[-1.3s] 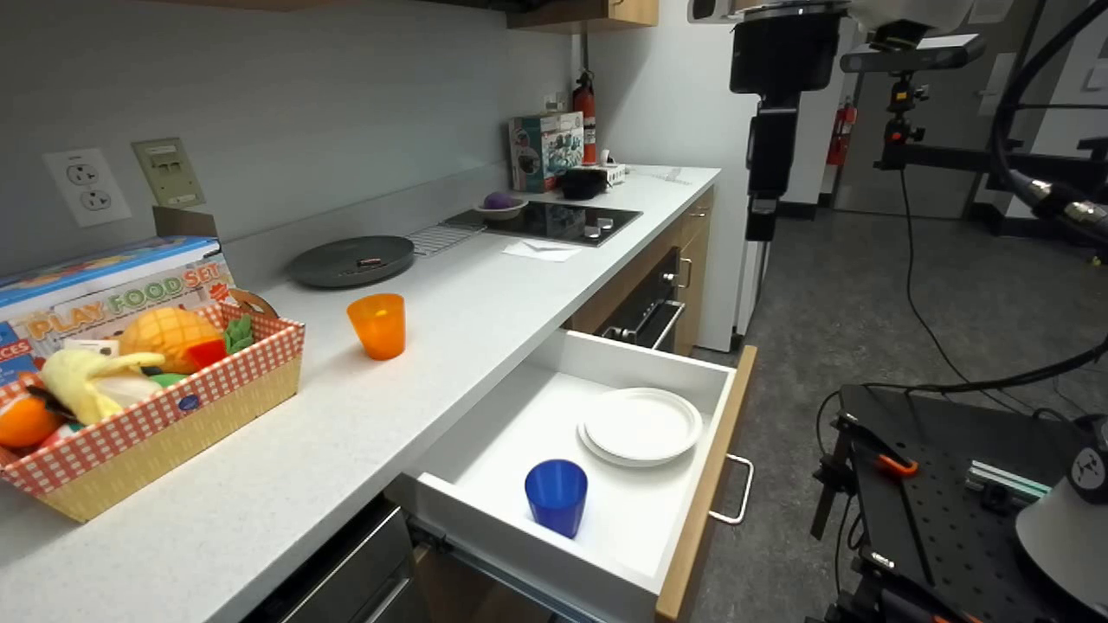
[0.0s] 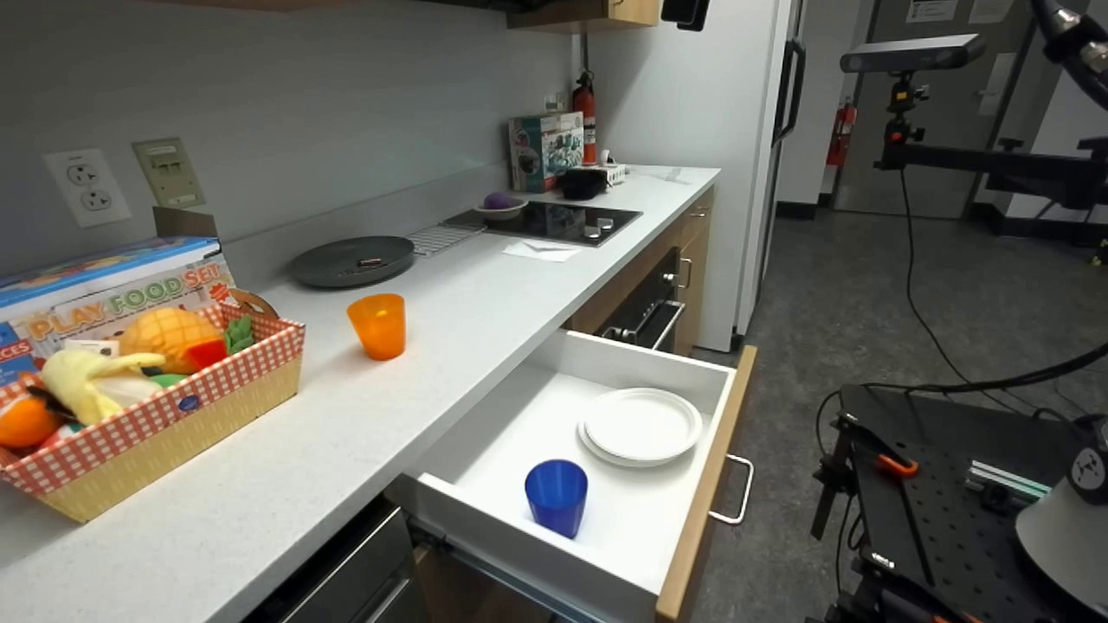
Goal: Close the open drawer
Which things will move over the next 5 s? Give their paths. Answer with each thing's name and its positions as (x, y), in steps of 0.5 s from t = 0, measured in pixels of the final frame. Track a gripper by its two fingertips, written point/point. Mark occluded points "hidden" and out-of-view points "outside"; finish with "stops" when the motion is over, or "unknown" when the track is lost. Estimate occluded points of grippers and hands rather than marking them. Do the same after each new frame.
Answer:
white drawer with wooden front: (585, 464) (585, 464) (585, 464) (585, 464) (585, 464) (585, 464) (585, 464) (585, 464) (584, 463) (576, 461) (549, 453)
blue plastic cup: (556, 497) (556, 497) (556, 497) (556, 497) (556, 497) (556, 497) (556, 497) (556, 497) (555, 496) (545, 492) (509, 478)
stack of white plates: (639, 427) (639, 427) (639, 427) (639, 427) (639, 427) (639, 427) (639, 427) (639, 427) (638, 427) (629, 424) (597, 415)
gripper: (691, 27)/(678, 22) (683, 35)/(669, 31) (705, 156)/(695, 176) (790, 305)/(785, 348) (825, 355)/(820, 404) (824, 369)/(816, 420) (823, 369)/(814, 421) (795, 408)/(791, 466) (767, 453)/(757, 514) (728, 480)/(707, 537) (677, 484)/(647, 538)

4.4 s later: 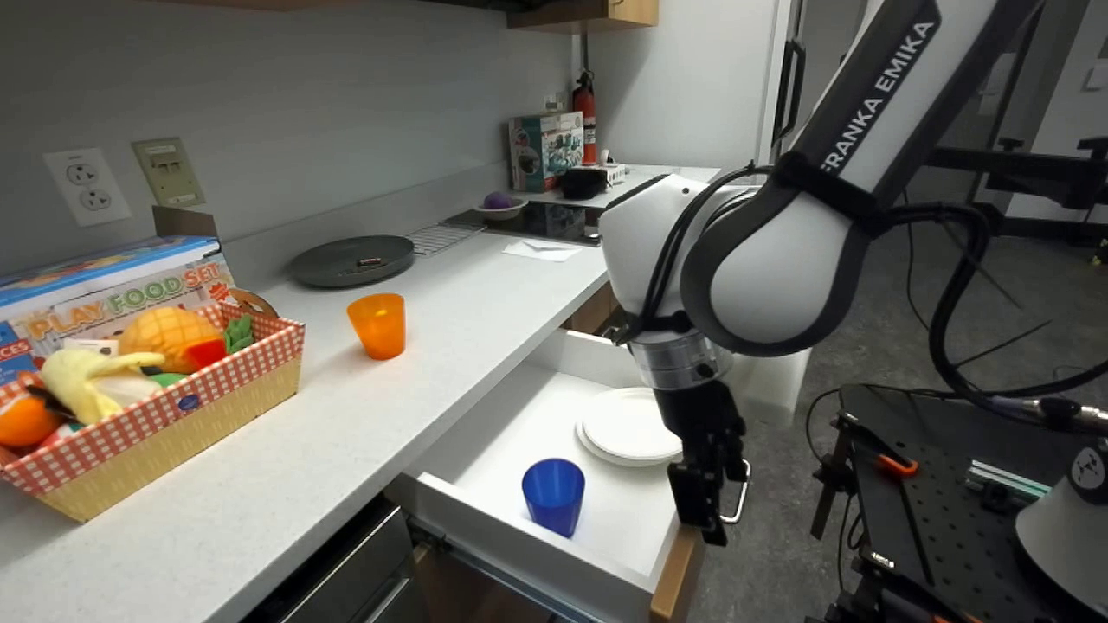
white drawer with wooden front: (582, 462) (554, 455) (529, 447) (509, 440) (498, 436) (492, 433) stops
blue plastic cup: (552, 495) (516, 481) (478, 465) (440, 450) hidden hidden hidden hidden hidden hidden hidden
stack of white plates: (635, 426) (604, 417) (570, 408) (537, 397) hidden hidden hidden hidden hidden hidden hidden
gripper: (736, 477)/(716, 535) (686, 482)/(658, 536) (638, 478)/(601, 527) (581, 462)/(535, 504) (537, 447)/(484, 484) (513, 433)/(458, 467) (513, 419)/(456, 448) (566, 407)/(517, 438) (613, 376)/(569, 405) (632, 361)/(591, 389) (632, 361)/(591, 389)

